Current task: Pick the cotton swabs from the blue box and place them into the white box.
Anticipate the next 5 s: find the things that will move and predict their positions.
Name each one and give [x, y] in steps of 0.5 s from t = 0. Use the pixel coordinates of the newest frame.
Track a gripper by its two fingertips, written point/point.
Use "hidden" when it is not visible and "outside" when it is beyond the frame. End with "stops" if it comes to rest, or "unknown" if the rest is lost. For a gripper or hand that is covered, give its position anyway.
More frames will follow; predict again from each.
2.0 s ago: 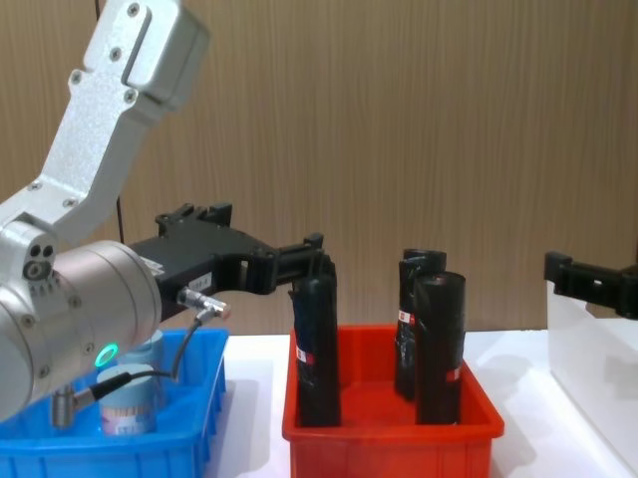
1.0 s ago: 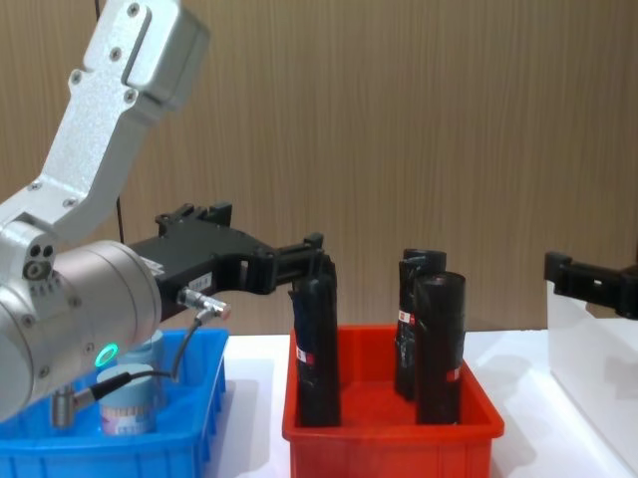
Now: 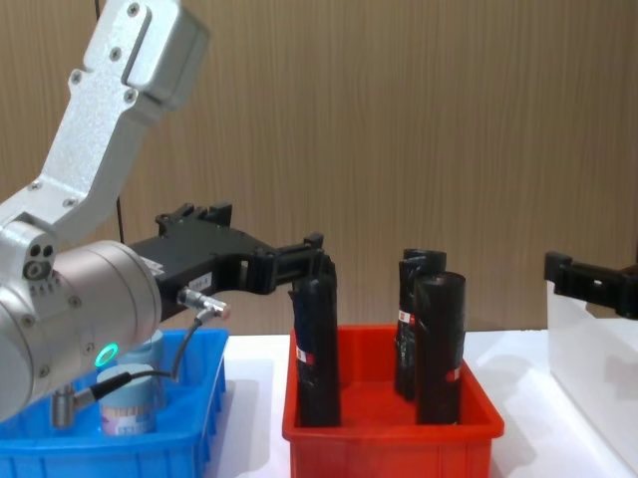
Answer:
clear swab jar with blue lid: [127, 401] [127, 401] [127, 401] [127, 401] [127, 401] [127, 401] [127, 401] [127, 401] [126, 401] [127, 397] [143, 363]
left gripper: [315, 247]/[223, 215] [268, 252]/[178, 228] [222, 257]/[133, 241] [183, 266]/[96, 257] [175, 293]/[93, 287] [171, 321]/[93, 316] [173, 350]/[96, 342] [168, 369]/[94, 361] [153, 376]/[94, 369] [146, 371]/[107, 366] [160, 333]/[121, 328]

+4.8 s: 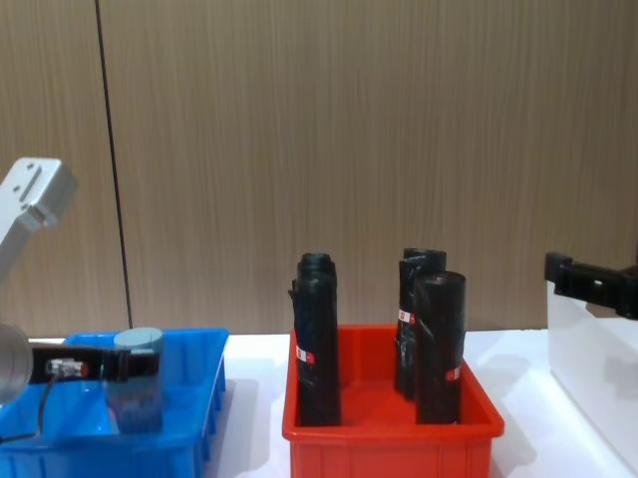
clear swab jar with blue lid: [133, 391] [158, 321] [210, 257] [260, 208] [308, 189] [350, 181] [388, 180] [408, 179] [416, 178] stops
left gripper: [151, 363]/[112, 358] [175, 287]/[135, 283] [223, 220]/[186, 216] [269, 168]/[235, 166] [312, 144]/[282, 145] [353, 132]/[325, 134] [390, 128]/[364, 131] [412, 125]/[386, 129] [420, 123]/[394, 127] stops
right gripper: [553, 267]/[636, 246] [553, 267]/[636, 246] [553, 267]/[636, 246] [553, 267]/[636, 246] [553, 267]/[636, 246] [553, 267]/[636, 246] [553, 267]/[636, 246] [544, 267]/[632, 245] [516, 259]/[603, 232] [481, 241]/[559, 211] [450, 229]/[523, 203]

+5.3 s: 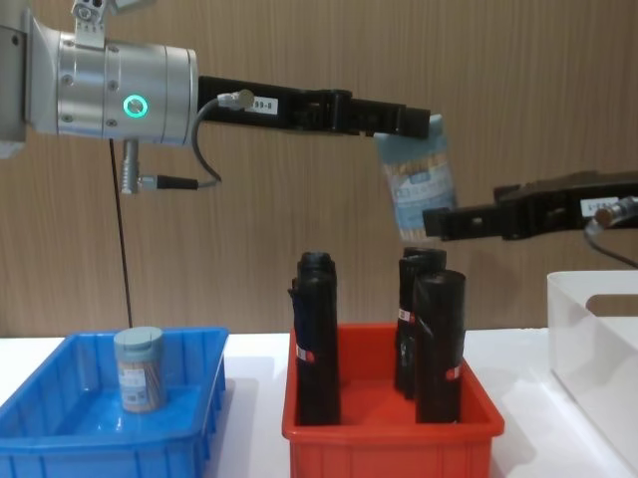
clear swab jar with blue lid: [418, 178] [418, 178] [413, 177] [409, 175] [405, 173] [419, 181] [460, 212] [546, 227] [632, 227] hidden hidden
left gripper: [422, 123]/[395, 127] [422, 123]/[395, 127] [423, 123]/[388, 127] [425, 123]/[382, 127] [427, 122]/[376, 126] stops
right gripper: [432, 222]/[501, 198] [406, 216]/[476, 193] [398, 209]/[455, 191] [391, 203]/[434, 189] [384, 196]/[413, 187] [398, 204]/[427, 194] [439, 233]/[469, 221] [524, 249]/[558, 237] [610, 248]/[636, 237] outside outside

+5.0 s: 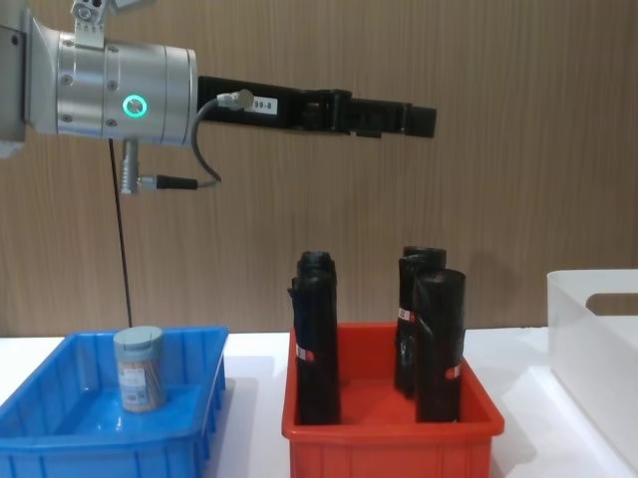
left gripper: [429, 122]/[373, 126] [429, 122]/[373, 126] [429, 122]/[373, 126] [427, 126]/[371, 129] [419, 151]/[359, 145] [400, 196]/[336, 180] [380, 225]/[309, 201] [356, 243]/[277, 212] [330, 248]/[242, 216] [315, 247]/[223, 215] [315, 247]/[223, 215]
right gripper: outside outside outside outside outside [620, 308]/[636, 295] [592, 301]/[636, 285] [563, 281]/[636, 262] [553, 267]/[636, 246] [553, 267]/[636, 246] [547, 272]/[633, 253]

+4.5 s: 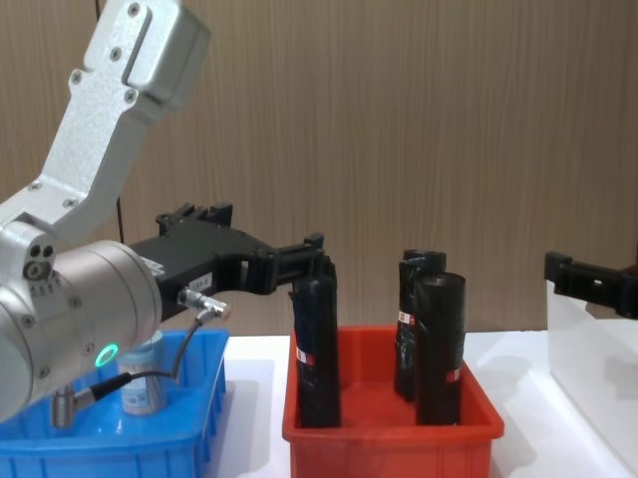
right gripper: [553, 267]/[636, 246] [547, 272]/[633, 253] [534, 278]/[620, 261] [499, 283]/[573, 268] [466, 280]/[529, 267] [444, 279]/[502, 267] [435, 281]/[490, 270] [426, 284]/[478, 274] [422, 288]/[470, 278] [422, 293]/[464, 283] [422, 298]/[459, 288]

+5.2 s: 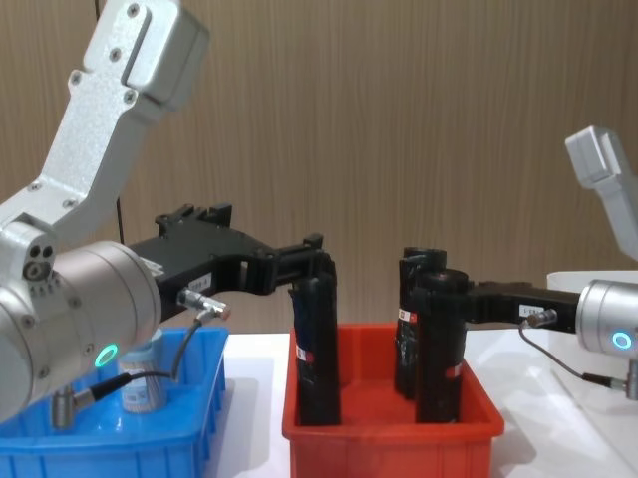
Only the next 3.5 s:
black garbage bag roll: [441, 353] [446, 313] [451, 273] [492, 222] [569, 183] [625, 179] hidden hidden
right gripper: [422, 300]/[457, 290] [430, 261]/[466, 252] [438, 222]/[476, 215] [478, 169]/[518, 164] [552, 129]/[589, 125] [607, 124]/[636, 121] outside outside

